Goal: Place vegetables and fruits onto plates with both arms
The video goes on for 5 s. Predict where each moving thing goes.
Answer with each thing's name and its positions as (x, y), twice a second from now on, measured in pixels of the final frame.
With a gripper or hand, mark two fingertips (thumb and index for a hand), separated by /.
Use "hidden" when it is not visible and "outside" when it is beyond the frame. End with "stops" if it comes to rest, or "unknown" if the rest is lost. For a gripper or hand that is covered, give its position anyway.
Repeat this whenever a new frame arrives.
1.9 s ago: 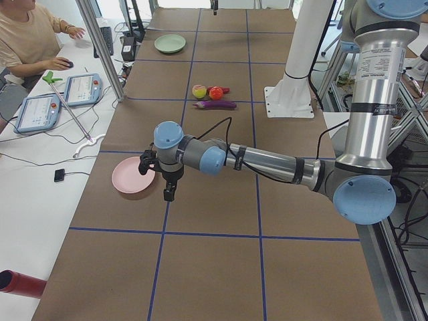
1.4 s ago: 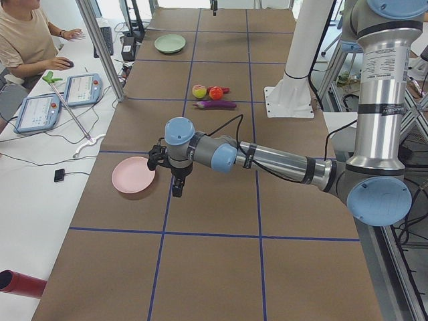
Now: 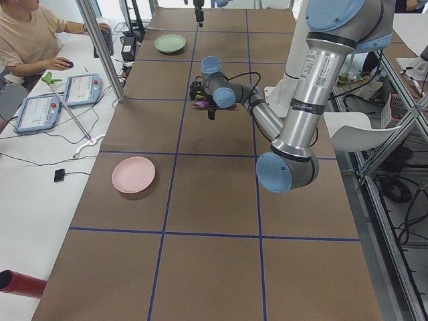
purple eggplant: (215, 104) (215, 104) (215, 104) (210, 104) (201, 104) (181, 115) (154, 140) (136, 165) (130, 171) stops
hand on the right: (103, 31)/(110, 31) (97, 36)/(103, 37) (91, 40)/(96, 42) (81, 38)/(83, 38) (67, 29)/(66, 26) (51, 18)/(48, 13) (40, 10)/(36, 5) (40, 9)/(36, 4) (41, 9)/(37, 4) (52, 17)/(51, 12) (79, 38)/(85, 37)
robot's left gripper: (213, 119)/(216, 105) (221, 109)/(225, 97) (222, 109)/(226, 98) (222, 110)/(225, 103) (216, 105)/(218, 100) (192, 116)/(193, 110) (160, 149)/(161, 143) (141, 173)/(142, 166) (136, 178)/(139, 163) (136, 163)/(138, 148) (170, 125)/(168, 111)
robot's right gripper: (199, 26)/(196, 21) (195, 36)/(193, 32) (195, 40)/(193, 36) (194, 43)/(193, 38) (194, 52)/(194, 47) (194, 62)/(197, 57) (196, 71)/(201, 66) (199, 79)/(204, 73) (196, 86)/(202, 80) (195, 90)/(200, 84) (196, 91)/(200, 86)

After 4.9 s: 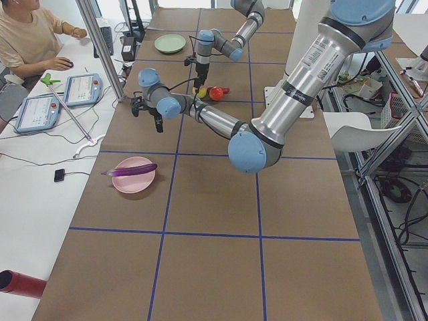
red chili pepper: (217, 90) (217, 90) (217, 90) (217, 90) (217, 90) (214, 87) (209, 80) (190, 88) (165, 101) (152, 130) (139, 159)
yellow peach: (201, 92) hidden (169, 41) (166, 37) stops
hand on the right: (79, 37)/(84, 36) (79, 41)/(86, 42) stops
robot's left gripper: (159, 133)/(158, 119) (195, 106)/(192, 93) (210, 92)/(208, 81) (203, 88)/(204, 77) (204, 91)/(206, 81) (211, 92)/(213, 83) (207, 86)/(208, 82) (185, 78)/(185, 74) (158, 105)/(159, 101) (137, 146)/(138, 141) (131, 167)/(131, 161)
robot's right gripper: (196, 91)/(200, 86) (184, 75)/(189, 71) (168, 47)/(172, 42) (162, 37)/(166, 31) (162, 36)/(167, 29) (164, 39)/(168, 32) (167, 46)/(171, 40) (178, 59)/(183, 54) (197, 78)/(202, 73) (206, 83)/(211, 78) (211, 85)/(215, 80)

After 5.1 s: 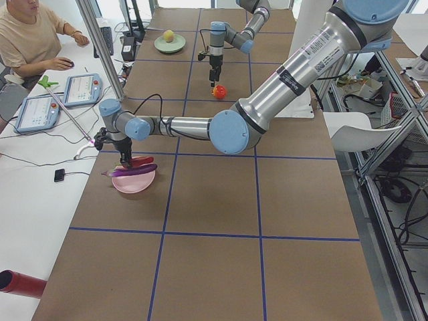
round red fruit: (219, 92) (219, 92) (219, 92) (215, 89) (197, 73) (178, 57) (171, 50) (166, 45) stops
robot's left gripper: (130, 167)/(131, 162) (125, 170)/(127, 155) (124, 167)/(126, 153) (124, 166)/(126, 152) (124, 161)/(126, 147) (127, 155)/(129, 141) (129, 153)/(131, 138) (132, 152)/(133, 138) (139, 155)/(141, 140) (161, 160)/(165, 143) (193, 176)/(197, 157)
robot's right gripper: (212, 85)/(216, 80) (216, 89)/(220, 84) (218, 92)/(222, 85) (218, 92)/(222, 86) (202, 80)/(206, 75) (177, 60)/(181, 54) (167, 44)/(171, 38) (167, 43)/(170, 36) (174, 39)/(176, 33) (187, 26)/(189, 21) (202, 12)/(203, 8)

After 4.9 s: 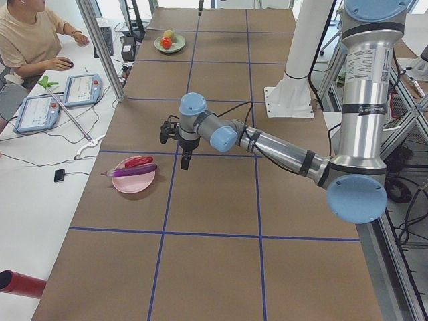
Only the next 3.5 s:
hand on the left: (66, 60)/(72, 63) (66, 60)/(72, 63) (66, 60)/(72, 63) (65, 59)/(71, 64) (64, 58)/(69, 64) (63, 58)/(68, 65) (60, 58)/(65, 64) (55, 58)/(58, 63)
robot's left gripper: (185, 169)/(189, 152) (208, 191)/(213, 172) (216, 198)/(218, 177) (210, 203)/(214, 182) (210, 210)/(213, 188) (203, 212)/(205, 189) (198, 208)/(201, 185) (198, 207)/(201, 185)
robot's right gripper: (198, 14)/(199, 10) (209, 9)/(209, 5) (211, 11)/(210, 6) (212, 7)/(210, 1) stops

